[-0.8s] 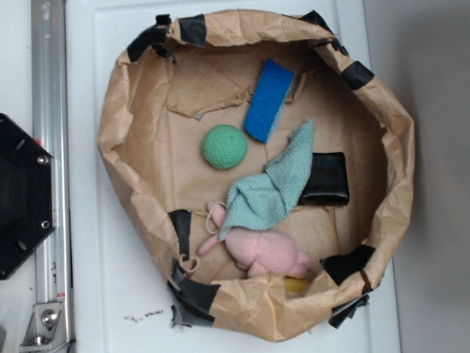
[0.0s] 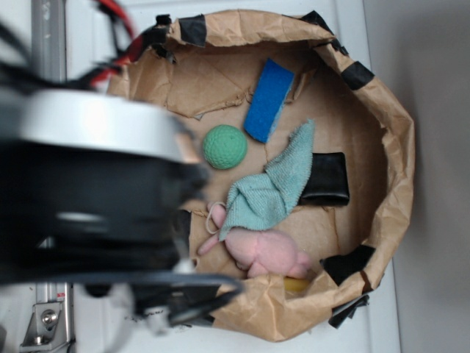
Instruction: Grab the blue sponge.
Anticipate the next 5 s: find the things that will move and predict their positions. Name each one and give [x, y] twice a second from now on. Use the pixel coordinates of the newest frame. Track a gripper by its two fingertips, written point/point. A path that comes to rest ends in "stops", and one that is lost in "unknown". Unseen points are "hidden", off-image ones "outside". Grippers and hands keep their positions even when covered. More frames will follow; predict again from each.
blue sponge: [269, 100] hidden hidden [269, 100] [269, 100] [269, 97] [275, 98] [281, 100] [270, 119] [278, 144] [253, 149]
teal cloth: [269, 187] [269, 187] [254, 171] [254, 171] [254, 171] [255, 169] [256, 168] [257, 168] [250, 177] [254, 193] [233, 198]
green ball: [224, 146] [224, 146] [217, 134] [214, 142] [211, 145] stops
black robot gripper: [99, 180]/[140, 239] [214, 145]/[252, 189] [222, 119]/[256, 149] [229, 101]/[262, 131] [229, 93]/[260, 123] [247, 78]/[283, 106] [267, 77]/[302, 104] [279, 80]/[313, 108] [267, 97]/[294, 121] [278, 122]/[303, 149] [249, 131]/[276, 162]

